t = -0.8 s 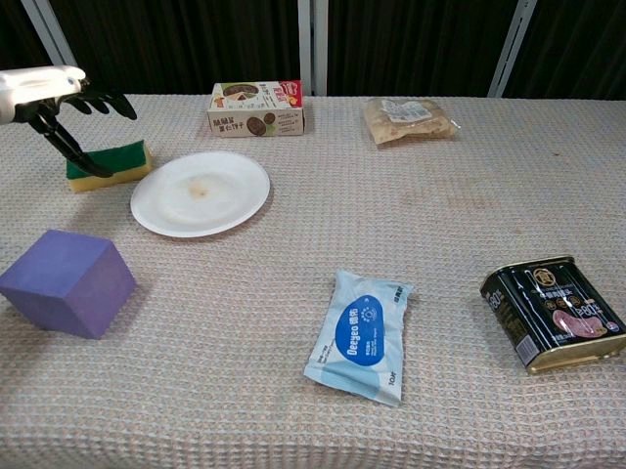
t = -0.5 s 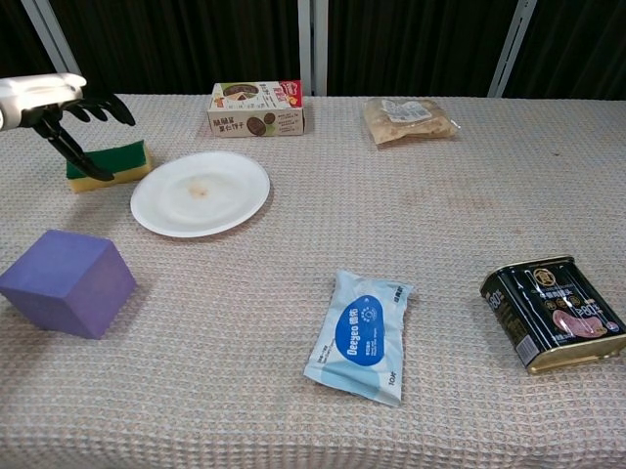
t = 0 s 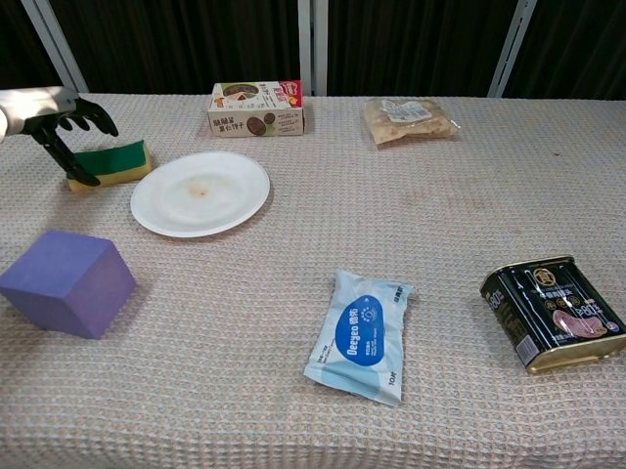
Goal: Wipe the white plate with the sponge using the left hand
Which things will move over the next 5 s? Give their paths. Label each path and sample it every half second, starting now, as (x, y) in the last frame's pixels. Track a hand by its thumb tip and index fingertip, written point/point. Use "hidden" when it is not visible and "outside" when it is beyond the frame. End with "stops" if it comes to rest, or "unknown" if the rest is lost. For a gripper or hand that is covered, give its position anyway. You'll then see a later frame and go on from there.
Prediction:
green and yellow sponge: (110, 166) (110, 166) (110, 167) (105, 169) (140, 132) (178, 169) (172, 176) (172, 176) (155, 165) (136, 161) (119, 161)
white plate: (201, 193) (201, 193) (201, 193) (201, 193) (201, 193) (201, 193) (197, 193) (197, 193) (183, 191) (168, 189) (155, 188)
left robot hand: (99, 184)/(117, 135) (106, 179)/(121, 138) (107, 177)/(111, 152) (111, 177)/(106, 158) (144, 145)/(140, 121) (177, 177)/(184, 156) (171, 186)/(179, 163) (170, 188)/(179, 164) (156, 179)/(161, 155) (137, 176)/(142, 152) (119, 176)/(126, 152)

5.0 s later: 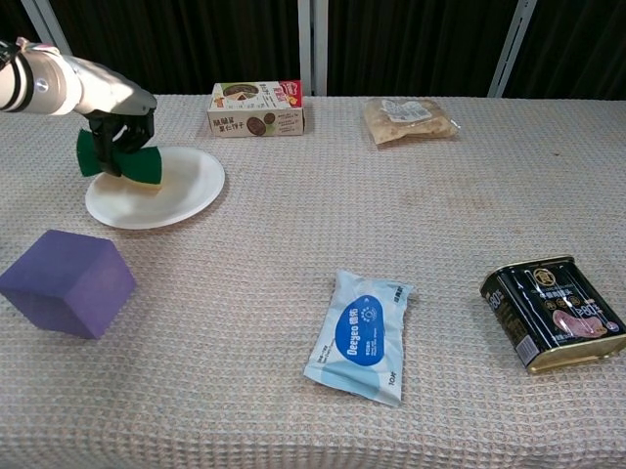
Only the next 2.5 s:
green and yellow sponge: (119, 161) (142, 158) (140, 176) (143, 156) (136, 144) (121, 158)
white plate: (155, 188) (181, 194) (187, 195) (210, 199) (221, 201) (221, 201)
left robot hand: (119, 176)/(126, 152) (143, 173)/(149, 150) (140, 193)/(147, 169) (146, 172)/(150, 146) (138, 154)/(153, 119) outside

